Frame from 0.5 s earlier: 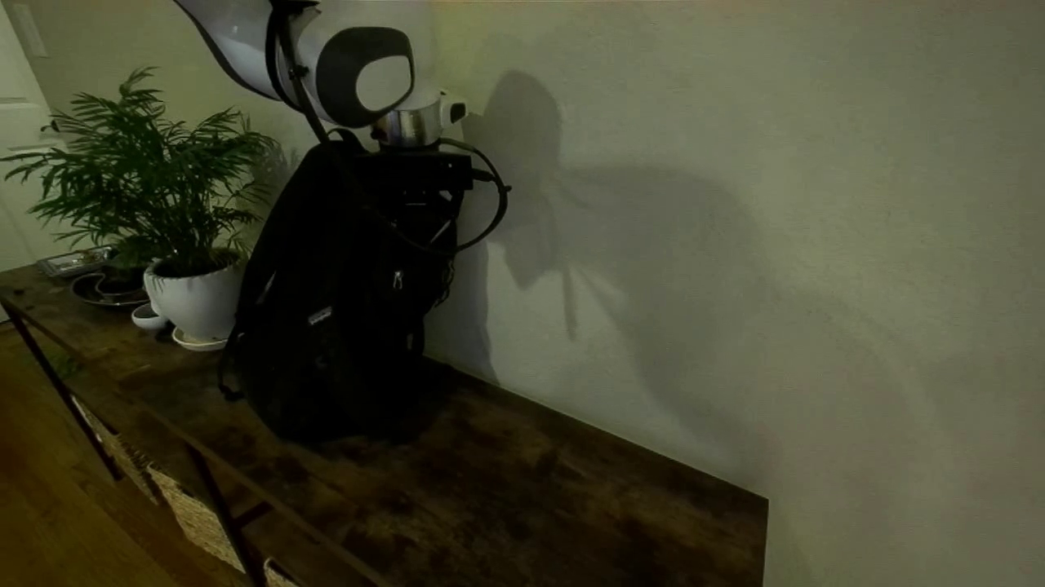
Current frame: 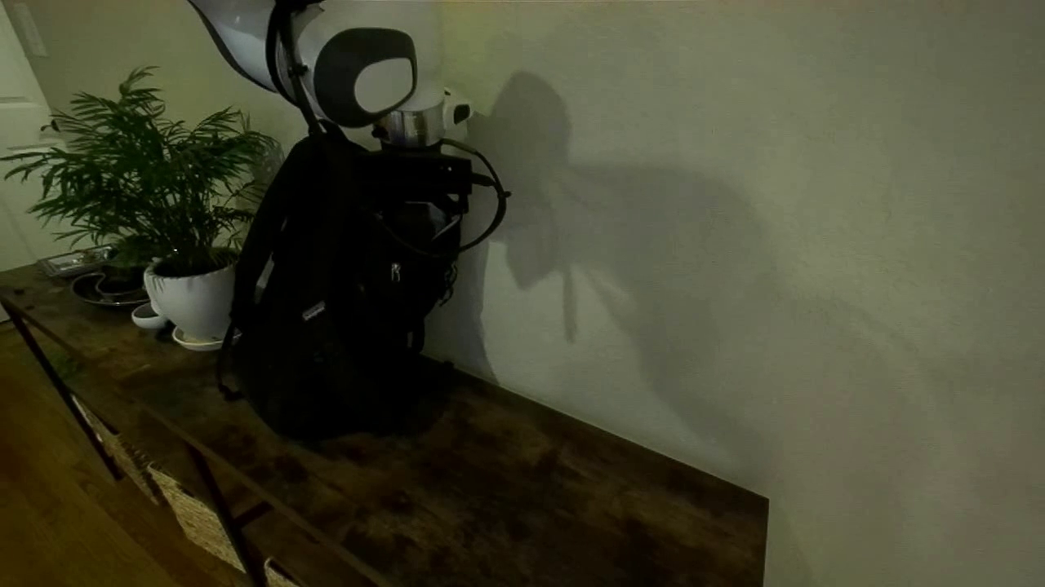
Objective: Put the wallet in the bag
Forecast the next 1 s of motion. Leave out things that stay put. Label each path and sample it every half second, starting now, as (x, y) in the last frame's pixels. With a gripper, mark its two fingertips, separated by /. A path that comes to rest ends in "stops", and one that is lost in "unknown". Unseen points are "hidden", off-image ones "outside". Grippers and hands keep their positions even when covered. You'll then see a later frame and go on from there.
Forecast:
gripper: (449, 231)/(394, 231) (449, 227)/(392, 221) (432, 213)/(377, 203)

